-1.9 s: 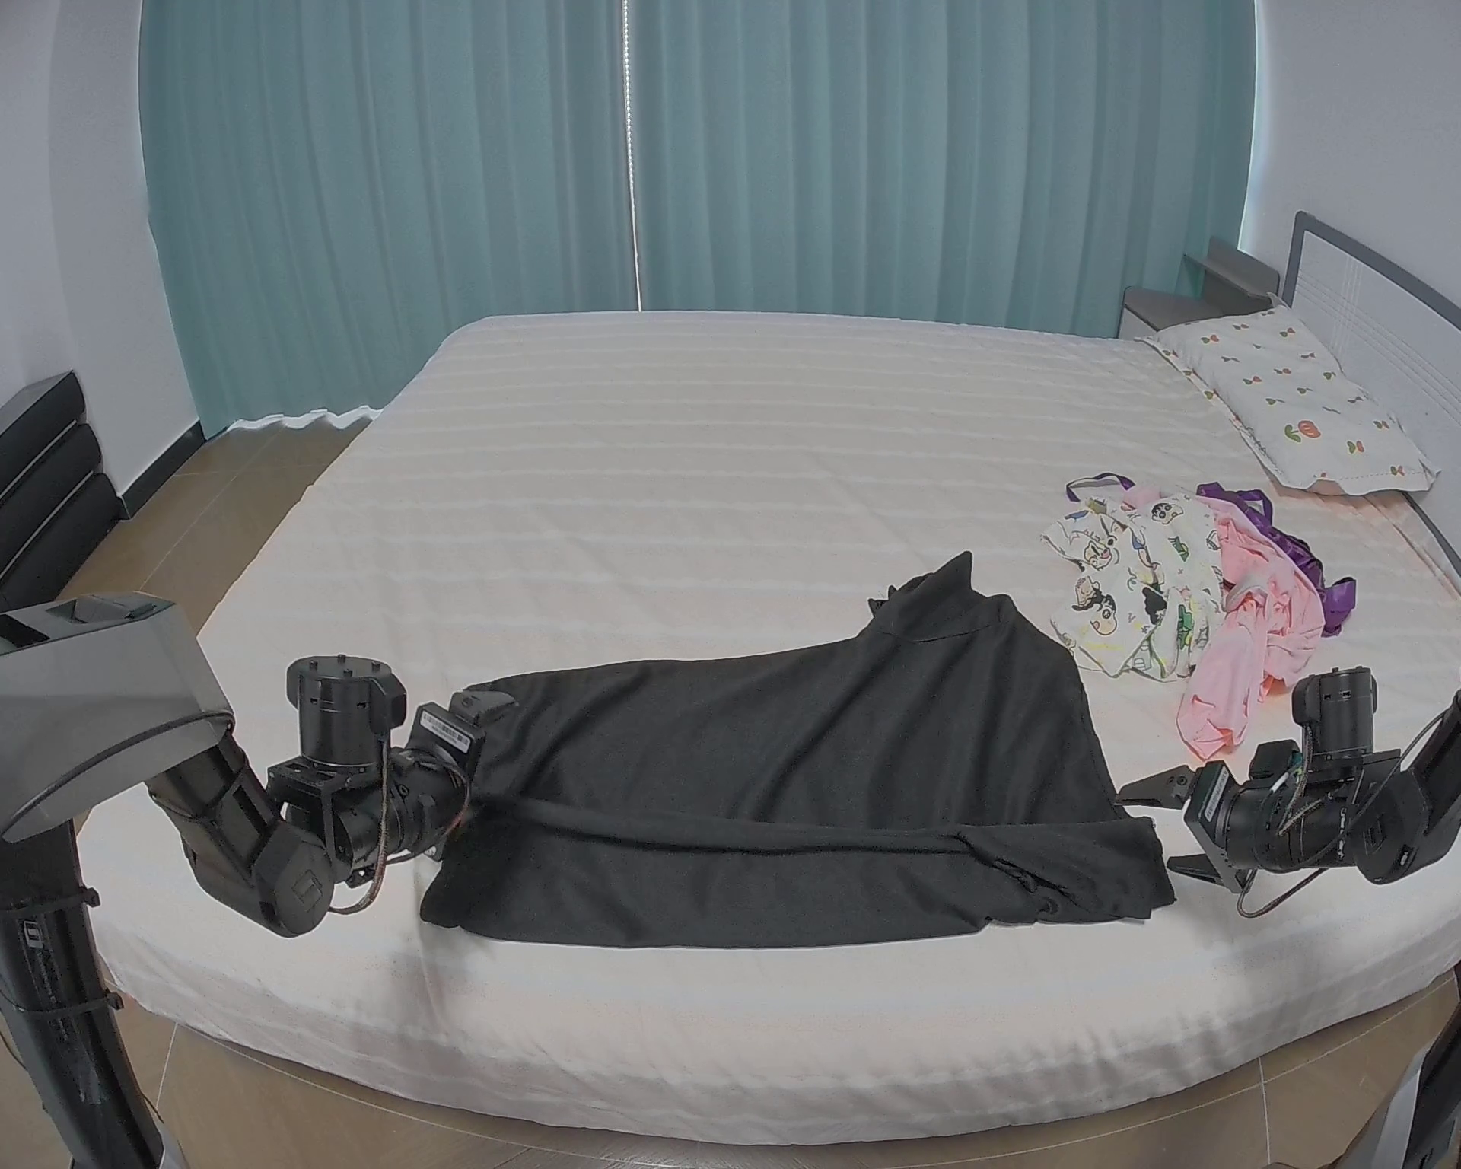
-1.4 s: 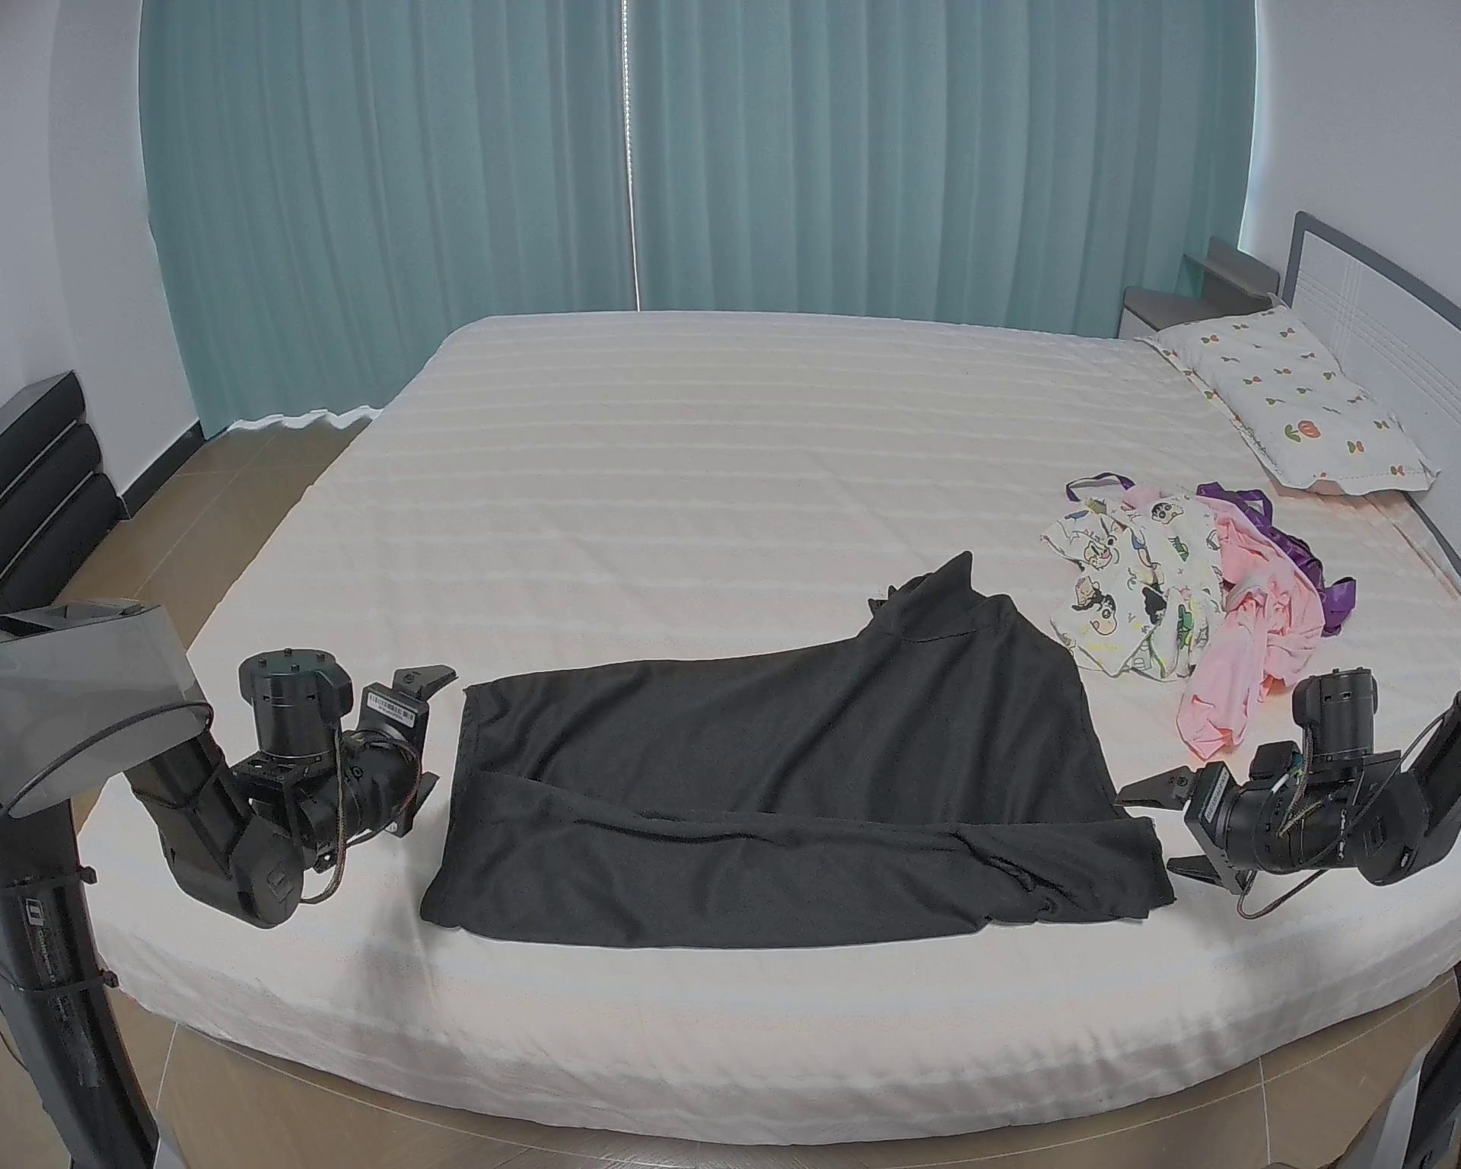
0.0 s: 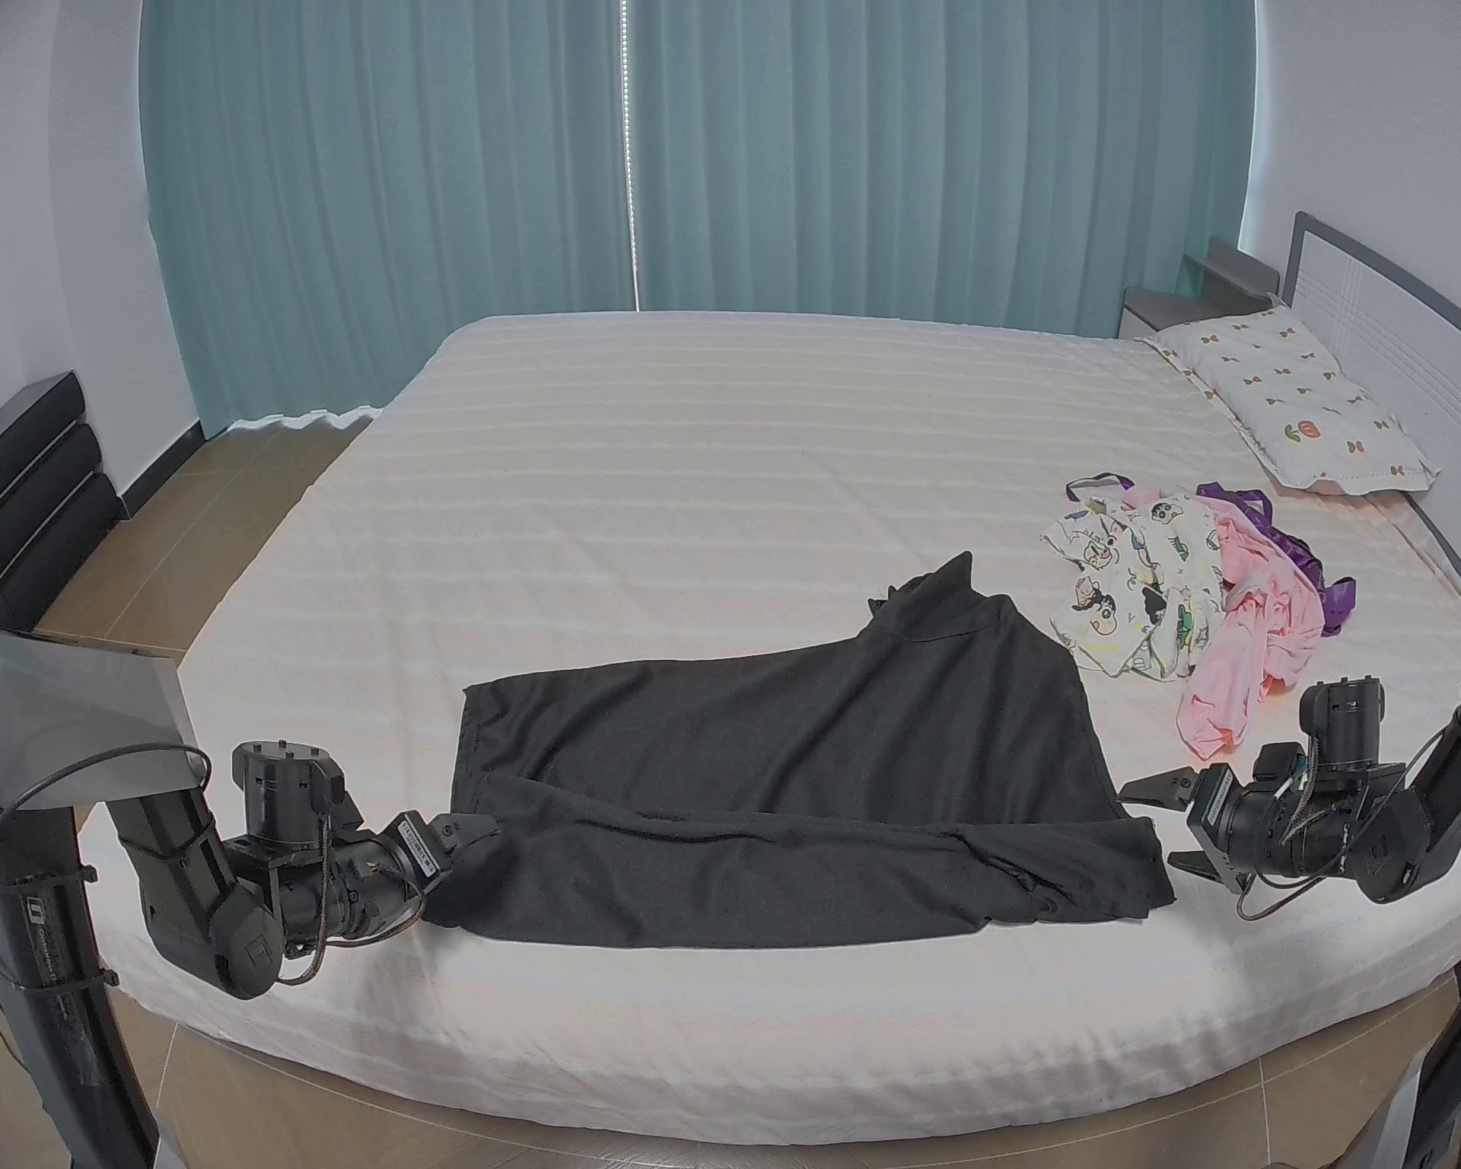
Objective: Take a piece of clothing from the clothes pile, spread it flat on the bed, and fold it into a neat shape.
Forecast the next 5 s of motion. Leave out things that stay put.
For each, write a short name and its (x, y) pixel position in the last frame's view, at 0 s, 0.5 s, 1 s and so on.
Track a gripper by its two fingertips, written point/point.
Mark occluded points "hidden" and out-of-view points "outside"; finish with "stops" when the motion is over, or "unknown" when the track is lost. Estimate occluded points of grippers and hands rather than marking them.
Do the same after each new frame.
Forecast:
black shirt: (831, 785) (829, 788) (827, 790) (826, 790) (828, 807) (830, 836) stops
robot's left gripper: (432, 880)/(495, 825) (434, 890)/(438, 886) (424, 920)/(428, 917) (388, 899)/(461, 846) (398, 828)/(459, 755) (404, 835)/(466, 764) (414, 902)/(492, 864) (443, 889)/(501, 861) (459, 874)/(463, 871) (455, 860)/(459, 857) (455, 862)/(459, 859)
robot's right gripper: (1126, 789)/(1173, 851) (1129, 787)/(1176, 850) (1130, 786)/(1176, 849) (1129, 787)/(1175, 850) (1137, 774)/(1183, 838) (1137, 774)/(1183, 837) (1136, 778)/(1182, 841) (1128, 786)/(1176, 848) (1115, 793)/(1164, 852) (1102, 824)/(1157, 875) (1115, 828)/(1172, 874)

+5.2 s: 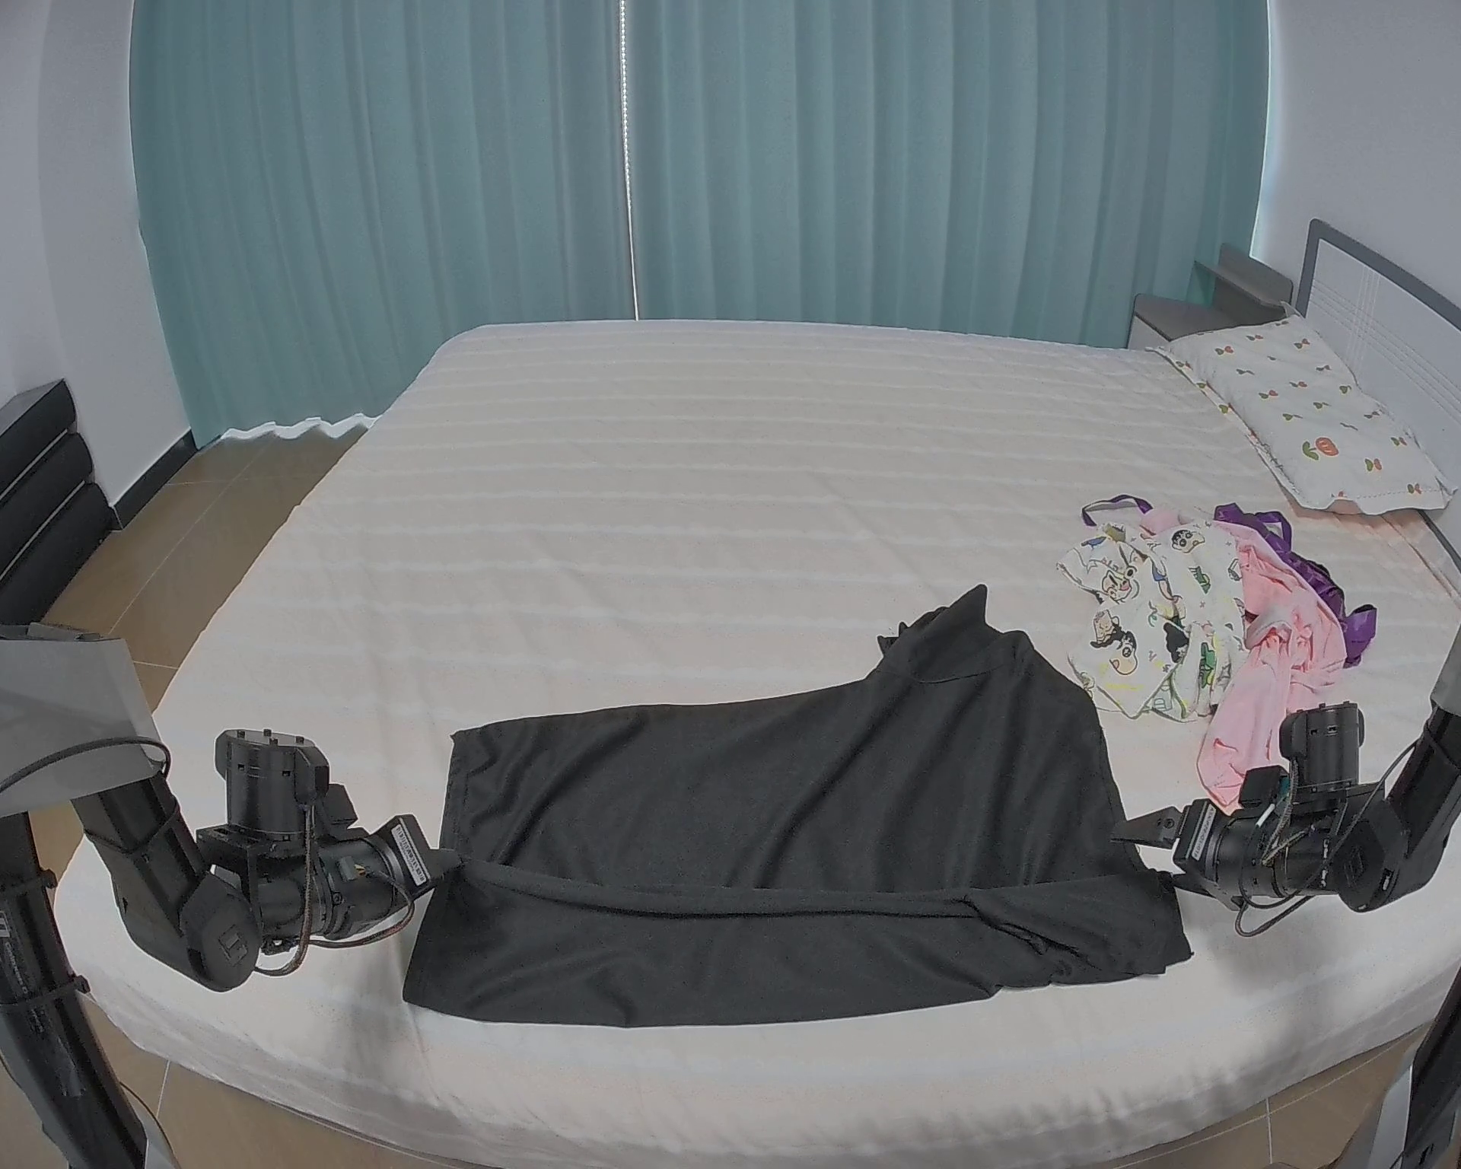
robot's left gripper: (455, 861)/(459, 859) (452, 858)/(456, 855) (450, 857)/(454, 854) (449, 856)/(453, 853) (442, 853)/(446, 850) (426, 852)/(430, 849) (399, 886)/(403, 883) (379, 932)/(383, 929) (372, 962)/(376, 959) (380, 942)/(384, 939) (416, 909)/(420, 907)
robot's right gripper: (1118, 829)/(1176, 874) (1113, 797)/(1170, 841) (1096, 828)/(1159, 858) (1121, 851)/(1134, 856) (1144, 838)/(1147, 840) (1176, 799)/(1179, 802) (1208, 801)/(1210, 803) (1232, 829)/(1234, 832) (1251, 847)/(1253, 849) (1231, 835)/(1232, 837) (1174, 815)/(1176, 816)

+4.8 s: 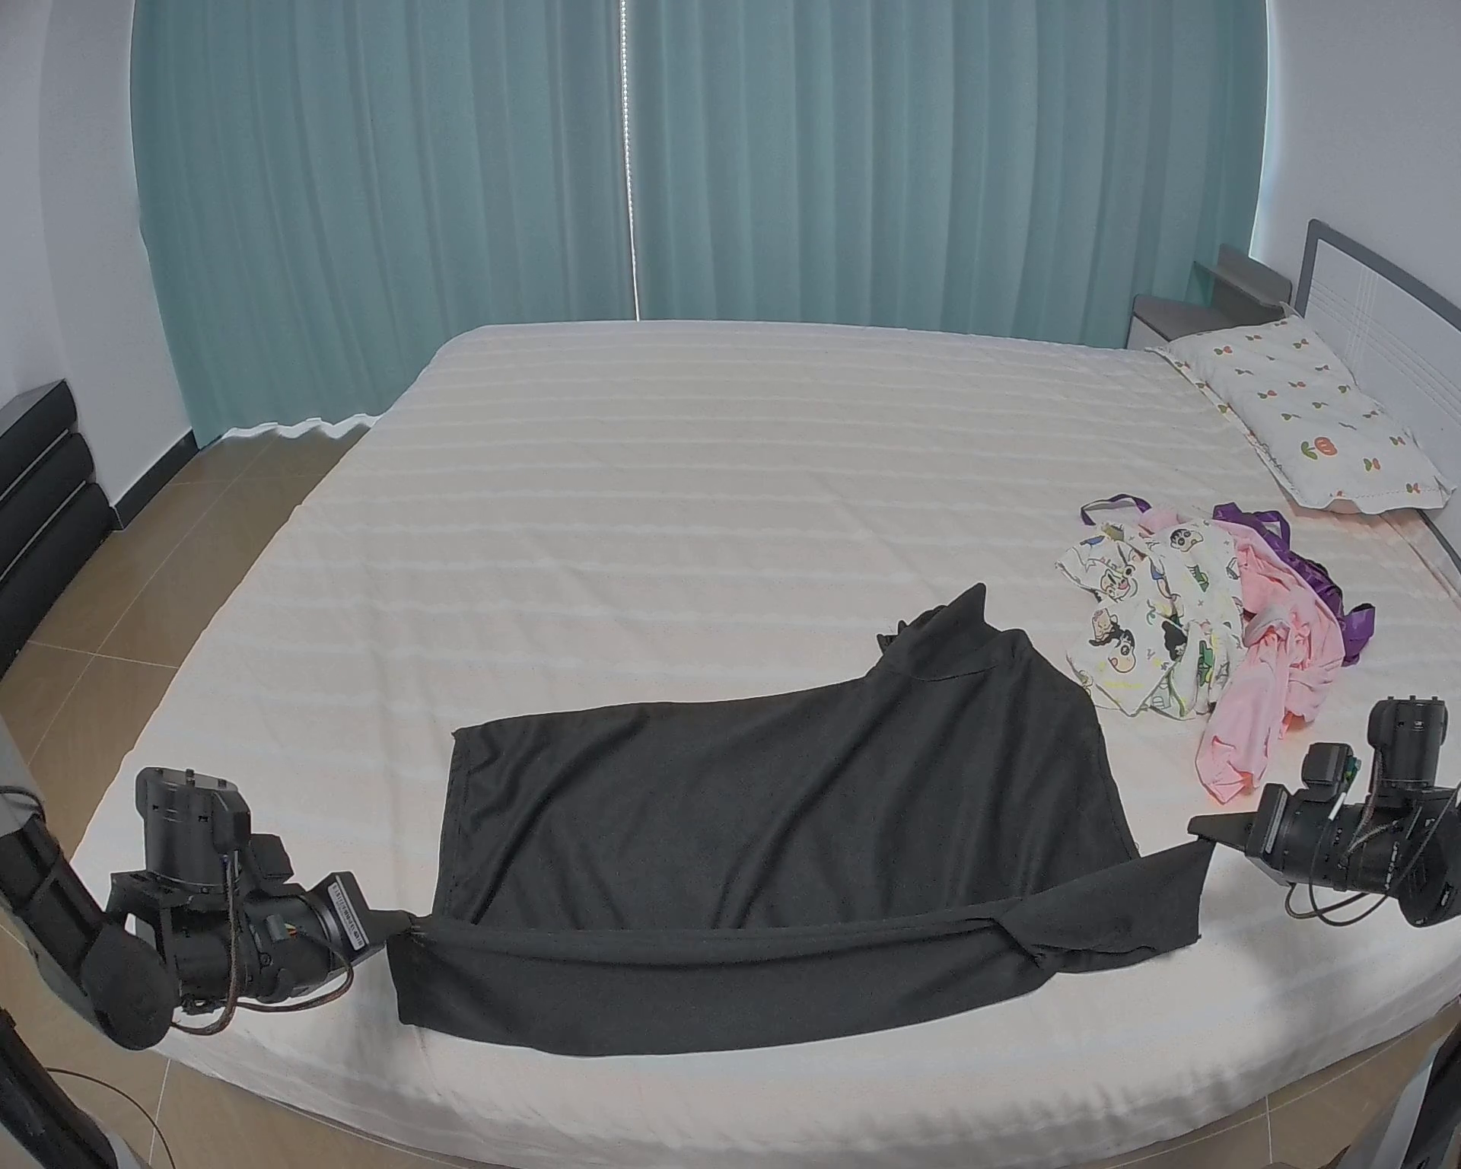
robot's left gripper: (403, 924)/(407, 921) (427, 908)/(431, 906) (443, 903)/(447, 900) (419, 932)/(479, 881) (405, 910)/(462, 843) (381, 864)/(426, 784) (382, 864)/(426, 784) (385, 864)/(430, 784) stops
robot's right gripper: (1196, 819)/(1198, 821) (1152, 818)/(1155, 820) (1124, 821)/(1126, 823) (1096, 792)/(1141, 837) (1130, 767)/(1165, 826) stops

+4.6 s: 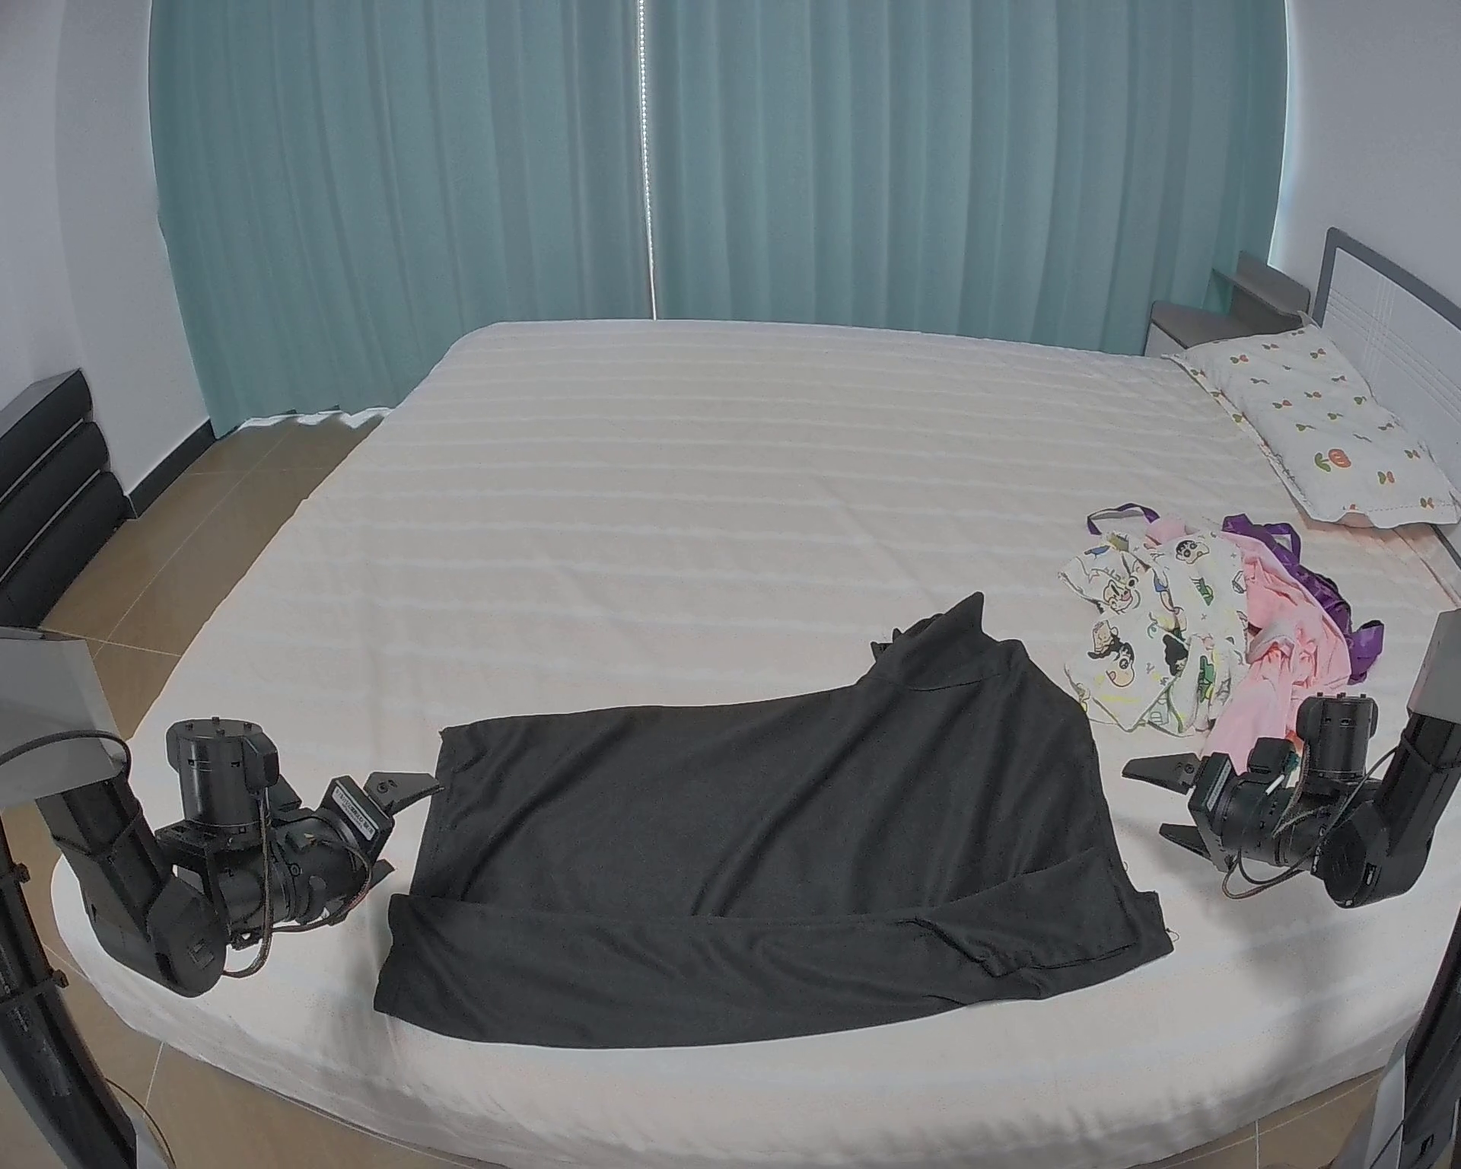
robot's left gripper: (388, 862)/(434, 783) (395, 864)/(439, 781) (393, 856)/(437, 772) (389, 845)/(432, 761) (399, 781)/(450, 700) (432, 712)/(498, 654) (428, 739)/(497, 697) (464, 731)/(474, 725) (453, 722)/(458, 720) stops
robot's right gripper: (1132, 764)/(1166, 823) (1133, 759)/(1169, 819) (1201, 744)/(1243, 818) (1202, 723)/(1245, 800) (1170, 684)/(1217, 754) (1135, 683)/(1188, 745) (1114, 678)/(1169, 735) (1069, 644)/(1128, 696) (998, 609)/(1065, 651) (980, 619)/(1046, 657) (1013, 640)/(1018, 643)

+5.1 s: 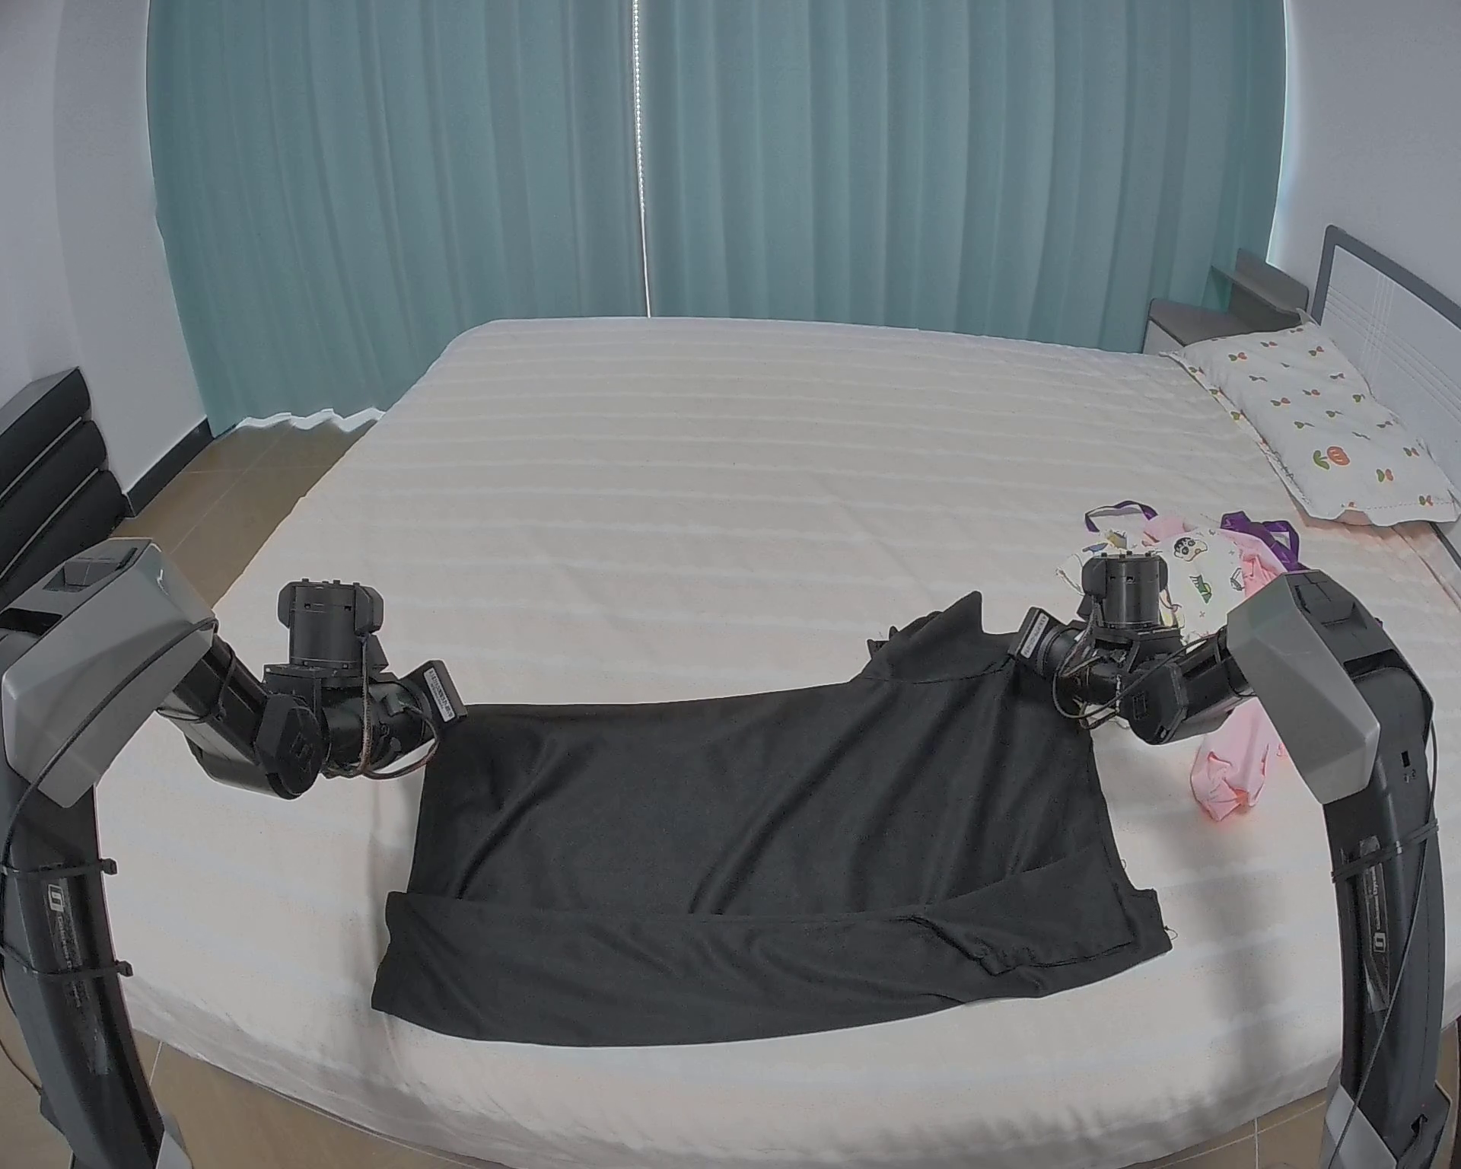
black shirt: (801, 854) (788, 844) (775, 835) (772, 849) (779, 882) (782, 889) (784, 897) stops
robot's left gripper: (454, 711)/(458, 708) (427, 682)/(432, 679) (401, 667)/(406, 663) (390, 693)/(394, 690) (388, 809)/(393, 807) (405, 873)/(410, 871) (366, 903)/(449, 869) (367, 880)/(427, 805) (379, 887)/(428, 804) stops
robot's right gripper: (1020, 637)/(1024, 640) (1053, 586)/(1056, 589) (1063, 590)/(1066, 593) (1097, 641)/(1101, 644) (1116, 739)/(1120, 741) (1111, 803)/(1115, 805) (1088, 773)/(1147, 811) (1041, 734)/(1102, 772) (1003, 751)/(1069, 780) (1020, 774)/(1041, 783) (1063, 796)/(1067, 798)

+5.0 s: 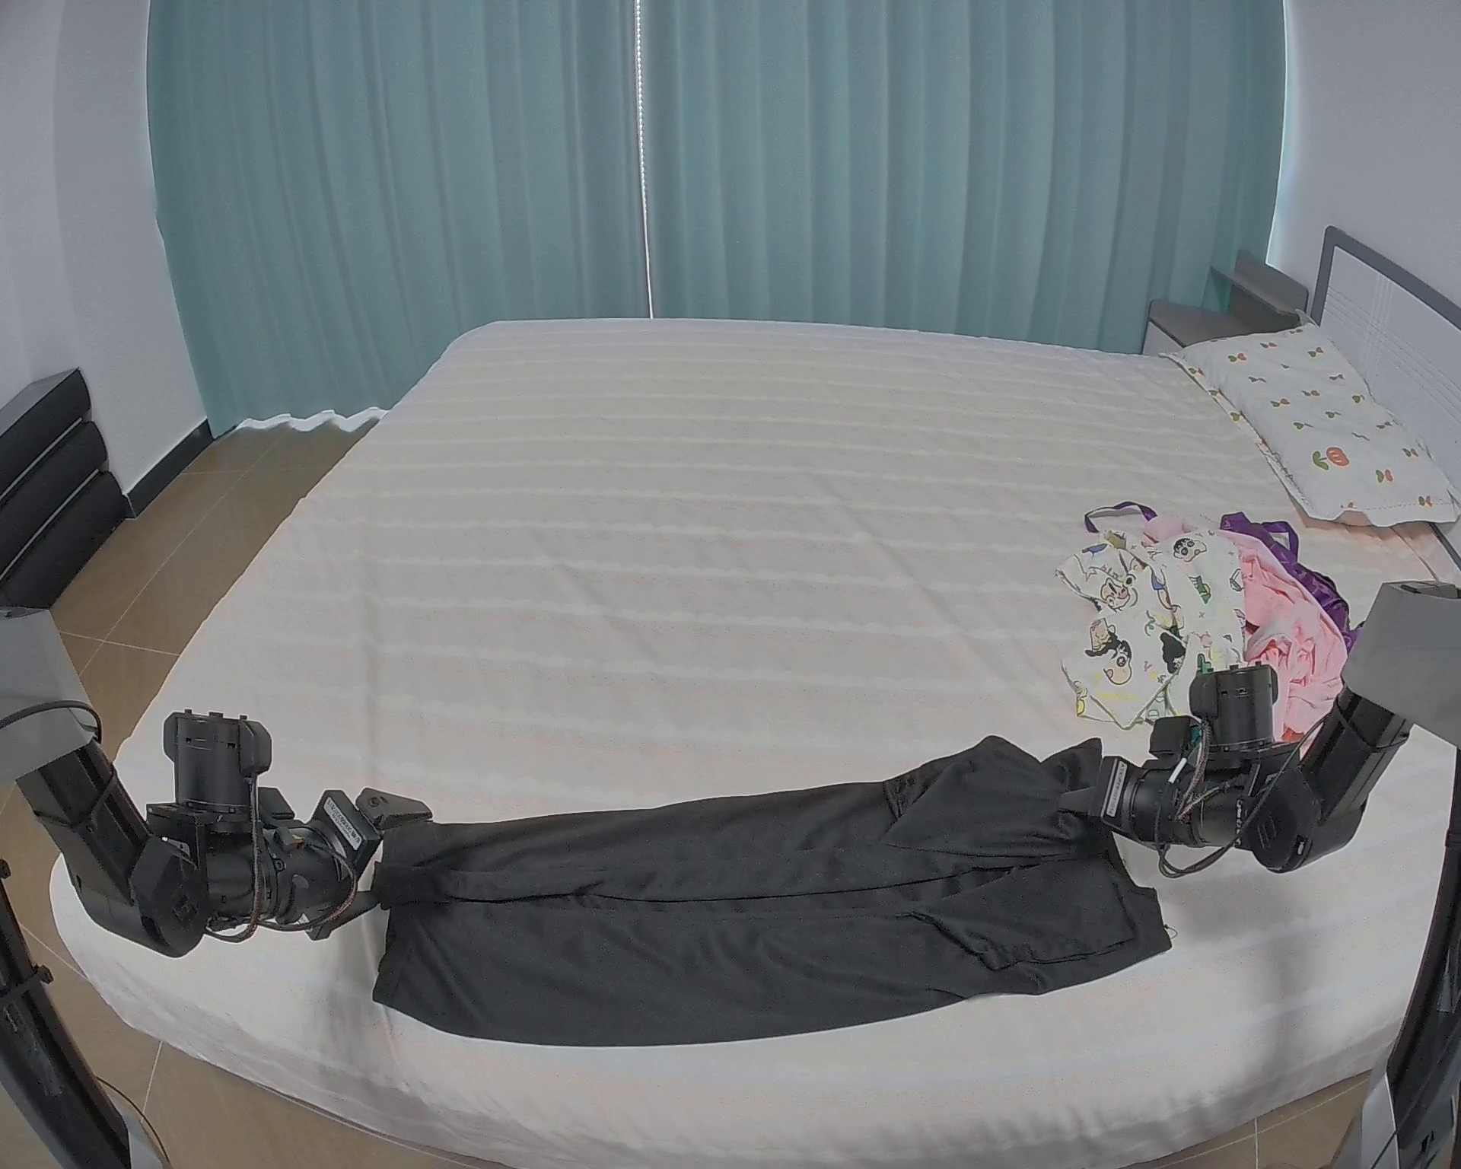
robot's left gripper: (379, 895)/(428, 813) (379, 895)/(428, 813) (377, 891)/(427, 809) (362, 812)/(424, 744) (389, 839)/(456, 778) (401, 833)/(432, 804) (394, 803)/(397, 799) (377, 817)/(409, 770) (387, 804)/(437, 720) (448, 849)/(509, 772) (427, 893)/(505, 834)
robot's right gripper: (1063, 796)/(1067, 798) (1076, 815)/(1080, 817) (1060, 796)/(1121, 835) (1076, 794)/(1125, 849) (1075, 825)/(1125, 879) stops

